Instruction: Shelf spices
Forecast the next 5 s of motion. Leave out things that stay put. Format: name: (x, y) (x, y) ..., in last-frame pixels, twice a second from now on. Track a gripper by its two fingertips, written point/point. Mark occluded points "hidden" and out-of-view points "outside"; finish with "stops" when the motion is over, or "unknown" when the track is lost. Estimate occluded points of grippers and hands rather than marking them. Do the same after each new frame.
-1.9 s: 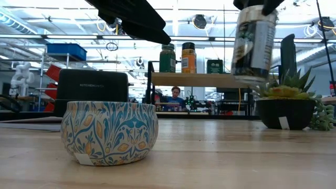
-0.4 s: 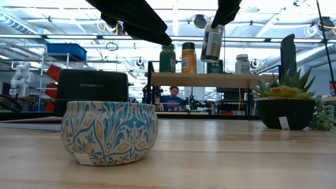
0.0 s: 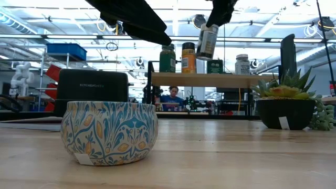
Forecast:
spice jar with cream label: (207, 40) (212, 53) (211, 56) stops
robot's left gripper: (171, 42)/(163, 30) (171, 42)/(164, 30) (171, 42)/(164, 30) (170, 42)/(164, 30) (170, 42)/(164, 29) (170, 42)/(163, 29) (170, 42)/(163, 29) (170, 42)/(163, 29) (170, 43)/(164, 29) (168, 45)/(161, 32) (148, 62)/(129, 51)
robot's right gripper: (207, 26)/(208, 32) (210, 38)/(211, 44) (207, 45)/(209, 50) (208, 44)/(209, 50) (208, 44)/(209, 50) (209, 43)/(210, 50) (209, 42)/(209, 50) (211, 37)/(211, 43) (215, 19)/(215, 28) outside/(218, 14) outside

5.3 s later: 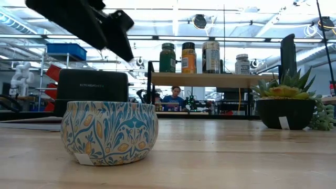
orange taco mix pouch: hidden hidden hidden hidden hidden hidden hidden (88, 81) (133, 91) (146, 103) (148, 114)
robot's left gripper: (132, 60)/(103, 49) (57, 21)/outside outside outside outside outside (27, 33)/(26, 32) (102, 33)/(102, 32) (152, 56)/(151, 56) (166, 40)/(160, 40) (127, 74)/(114, 77)
robot's right gripper: outside outside outside outside outside outside outside outside outside/(252, 4) (279, 15)/(251, 36) (249, 5)/(225, 25)

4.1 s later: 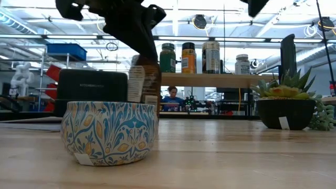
orange taco mix pouch: (143, 93) (146, 105) (149, 117) (151, 126) (151, 126) (152, 124) (150, 117) (144, 107) (149, 98) (164, 78) (179, 52)
robot's left gripper: (155, 59)/(155, 60) (166, 34)/(160, 34) (122, 85)/(110, 89) (134, 110)/(128, 114) (132, 113)/(127, 116) (134, 124)/(129, 128) (142, 124)/(138, 126) (145, 122)/(142, 123) (143, 85)/(144, 85) (151, 37)/(156, 24) (149, 36)/(156, 23)
robot's right gripper: outside/(253, 16) (277, 13)/(248, 35) (243, 13)/(219, 30) (228, 89)/(208, 80) (192, 130)/(175, 107) (174, 134)/(159, 107) (161, 123)/(151, 101) (153, 107)/(151, 103) (155, 97)/(155, 96) (170, 77)/(170, 77) (181, 44)/(181, 43)

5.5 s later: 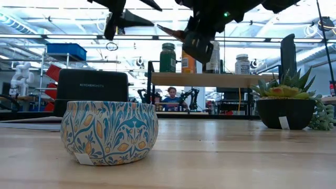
orange taco mix pouch: (185, 35) (184, 33) (183, 30) (174, 39) (161, 56) (149, 72) (145, 90) (150, 98) (153, 96) stops
robot's left gripper: (155, 23)/(162, 9) (155, 25)/(162, 12) (166, 23)/(169, 18) (167, 15)/(167, 15) (152, 21)/(152, 21) (139, 54)/(139, 54) (148, 65)/(148, 65) (148, 80)/(148, 80) (156, 77)/(153, 76) (159, 62)/(156, 59) (154, 52)/(152, 48)
robot's right gripper: (185, 35)/(185, 34) (184, 32)/(184, 32) (183, 30)/(183, 30) (182, 27)/(183, 25) (181, 20)/(190, 10) (192, 9)/outside (198, 7)/outside (203, 4)/outside (203, 4)/outside (204, 2)/outside outside

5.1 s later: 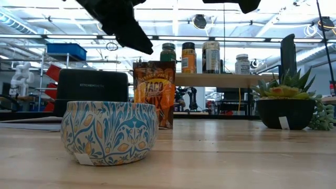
orange taco mix pouch: (154, 95) (154, 95) (154, 95) (157, 89) (172, 57) (188, 26) (209, 6) (224, 13) (231, 24) (237, 34) (237, 41)
robot's left gripper: (153, 53)/(151, 48) (149, 64)/(147, 61) (154, 71)/(153, 69) (154, 71)/(153, 70) (163, 60)/(163, 60) (185, 9)/(185, 9) outside outside (226, 7)/(226, 7) (234, 18)/(234, 18) (234, 26)/(234, 26)
robot's right gripper: outside outside outside outside outside outside outside outside outside outside outside/(316, 3)

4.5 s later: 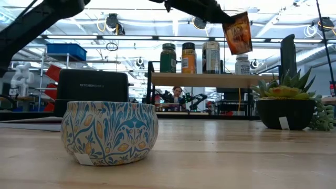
orange taco mix pouch: (237, 34) (237, 41) (238, 49) (238, 56) stops
robot's left gripper: (234, 18)/(234, 18) (234, 26)/(234, 26) (236, 40)/(236, 40) (237, 41)/(237, 41) (237, 40)/(237, 41) (238, 40)/(238, 42) (238, 40)/(239, 41) (238, 40)/(239, 41) (238, 40)/(239, 41) (239, 39)/(239, 42) (239, 34)/(240, 38)
robot's right gripper: outside outside/(316, 3) (332, 2)/(312, 9) (328, 4)/(310, 10) (331, 6)/(311, 13) (331, 6)/(311, 13) (281, 39)/(278, 37) (270, 38)/(274, 37) (271, 34)/(275, 35) (272, 37)/(276, 37) (272, 37)/(276, 37)

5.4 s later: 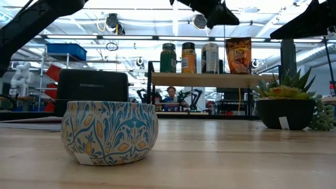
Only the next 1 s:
robot's left gripper: (239, 19)/(239, 23) (238, 2)/(238, 5) outside
robot's right gripper: (272, 37)/(276, 37) (273, 22)/(277, 23) (291, 12)/(294, 16)

